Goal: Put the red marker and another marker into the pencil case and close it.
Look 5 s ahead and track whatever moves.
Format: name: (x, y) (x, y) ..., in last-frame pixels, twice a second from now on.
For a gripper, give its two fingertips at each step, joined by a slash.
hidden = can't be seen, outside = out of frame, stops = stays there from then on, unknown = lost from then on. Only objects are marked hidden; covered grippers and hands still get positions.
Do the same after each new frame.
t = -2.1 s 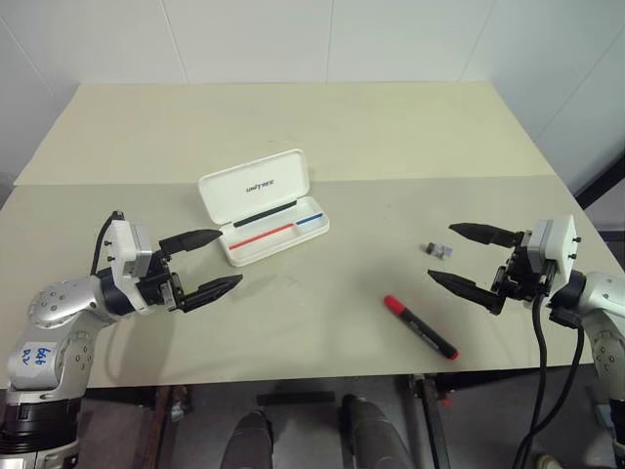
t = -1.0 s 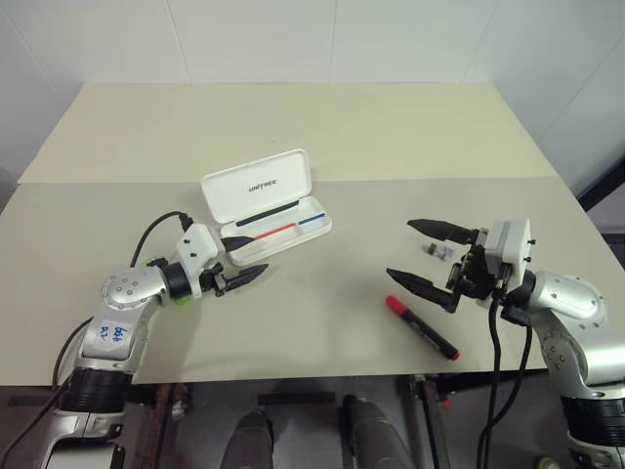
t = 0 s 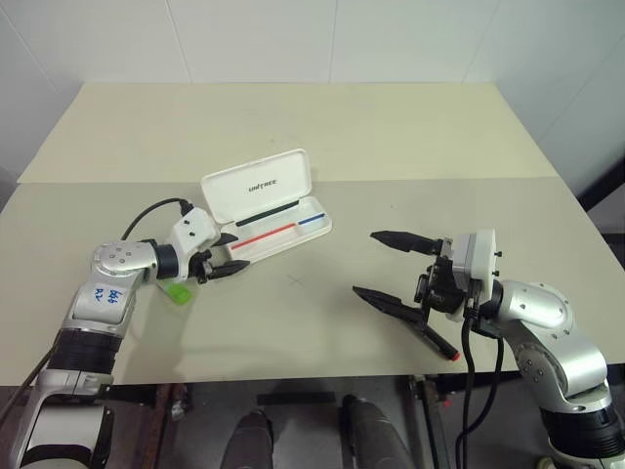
white pencil case: (265, 207) (265, 207) (265, 207) (265, 207) (265, 207) (275, 218) (298, 246) (307, 250) stops
left gripper: (238, 238)/(250, 262) (242, 242)/(253, 267) (242, 249)/(252, 275) (249, 251)/(256, 269) (258, 252)/(262, 261) (258, 263)/(262, 270) (268, 290)/(270, 299) (279, 286)/(279, 306) (279, 272)/(275, 310) (257, 250)/(257, 309) (249, 250)/(250, 308)
right gripper: (370, 234)/(353, 287) (366, 231)/(347, 284) (364, 231)/(344, 283) (364, 227)/(343, 280) (363, 223)/(342, 277) (365, 220)/(344, 275) (373, 222)/(353, 277) (375, 223)/(356, 277) (398, 226)/(380, 277) (455, 261)/(437, 302) (445, 304)/(424, 337)

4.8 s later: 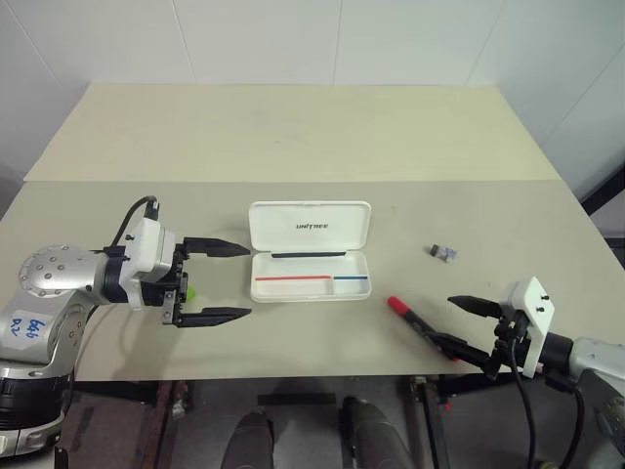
white pencil case: (310, 252) (304, 253) (296, 258) stops
black marker with red cap: (425, 330) (419, 328) (425, 315) (403, 278) (323, 273) (292, 265) (294, 273) stops
green translucent lead refill case: (172, 281) (166, 284) (155, 291) (148, 294) (150, 295) (149, 296) (146, 297) stops
small dark eraser in purple sleeve: (443, 253) (435, 253) (426, 255) (424, 250) hidden hidden hidden hidden hidden hidden hidden
left gripper: (251, 252)/(252, 311) (247, 246)/(247, 305) (237, 242)/(237, 301) (213, 234)/(219, 291) (202, 234)/(212, 288) (209, 230)/(222, 283) (220, 232)/(232, 285) (222, 235)/(235, 289) (145, 224)/(194, 252) (103, 279)/(155, 270) (119, 302)/(169, 284)
right gripper: (447, 299)/(427, 335) (441, 311)/(421, 340) (433, 316)/(422, 324) (411, 277)/(407, 288) (336, 266)/(336, 281) (305, 258)/(305, 273) (304, 257)/(303, 278) (283, 231)/(287, 279) (318, 215)/(317, 269) (334, 209)/(331, 260) (341, 200)/(337, 254)

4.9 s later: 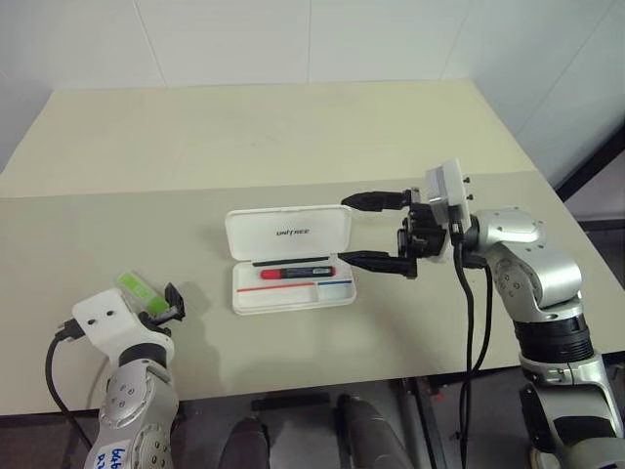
green translucent lead refill case: (145, 294) (145, 295) (138, 292) (151, 218) (267, 231) (273, 275) (280, 279) (285, 283) (287, 288) (288, 292) (290, 295)
left gripper: (115, 302)/(170, 283) (132, 303)/(165, 288) (135, 302)/(150, 294) (140, 226)/(166, 223) (253, 228)/(269, 247) (267, 264)/(269, 288) (272, 268)/(275, 290) (276, 272)/(280, 293) (279, 269)/(282, 297) (282, 267)/(284, 300) (284, 264)/(285, 303)
right gripper: (341, 201)/(337, 255) (343, 194)/(338, 250) (349, 209)/(349, 266) (356, 222)/(356, 278) (405, 201)/(390, 251) (419, 202)/(398, 252) stops

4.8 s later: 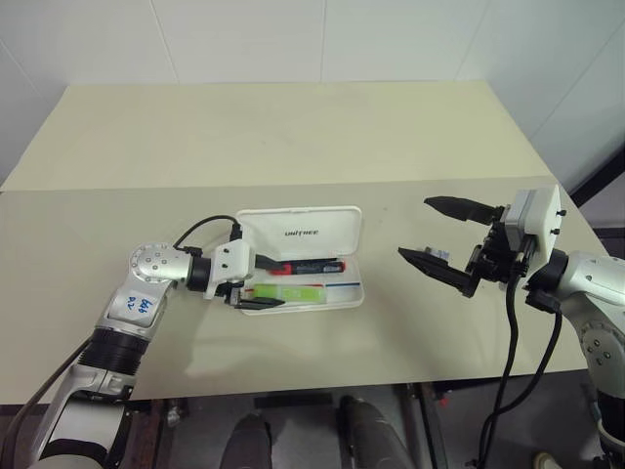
white pencil case: (301, 260) (301, 261) (300, 262) (293, 263) (288, 263) stops
black marker with red cap: (307, 267) (310, 274) (311, 280) (305, 280) stops
small dark eraser in purple sleeve: (436, 254) (439, 255) (439, 255) (431, 252) (427, 251) (401, 260) (370, 271) (340, 283) (333, 282) (330, 289) (335, 291)
left gripper: (284, 267)/(285, 302) (283, 260)/(284, 304) (282, 248)/(283, 299) (278, 214)/(279, 271) (276, 223)/(275, 280) (273, 230)/(272, 286) (269, 239)/(268, 295) (266, 248)/(265, 304) (267, 250)/(266, 306) (265, 247)/(265, 304) (260, 248)/(260, 293)
right gripper: (424, 200)/(397, 249) (421, 203)/(396, 250) (425, 211)/(402, 253) (453, 239)/(434, 268) (439, 237)/(422, 263) (408, 248)/(394, 271) (371, 263)/(362, 281) (334, 278)/(331, 292) (323, 275)/(322, 289) (319, 280)/(319, 296) (349, 259)/(345, 290)

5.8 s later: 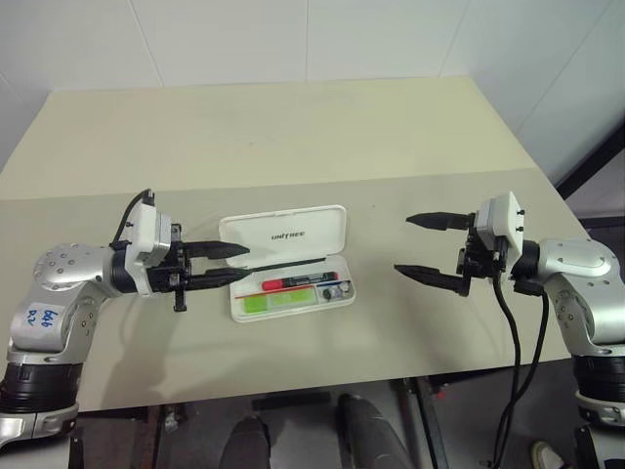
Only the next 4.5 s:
white pencil case: (287, 263) (290, 263) (294, 263) (297, 269) (299, 285) stops
left gripper: (250, 250)/(251, 272) (244, 238)/(245, 246) (237, 216)/(239, 222) (243, 222)/(245, 227) (264, 274)/(264, 279) (283, 286)/(283, 291) (295, 284)/(295, 288) (266, 248)/(266, 254) (248, 228)/(258, 252) (238, 208)/(259, 252)
right gripper: (405, 219)/(394, 266) (408, 215)/(394, 262) (409, 214)/(393, 261) (410, 212)/(393, 259) (409, 213)/(392, 259) (407, 214)/(387, 260) (405, 216)/(383, 261) (404, 213)/(382, 257) (411, 211)/(390, 255) (427, 205)/(403, 248)

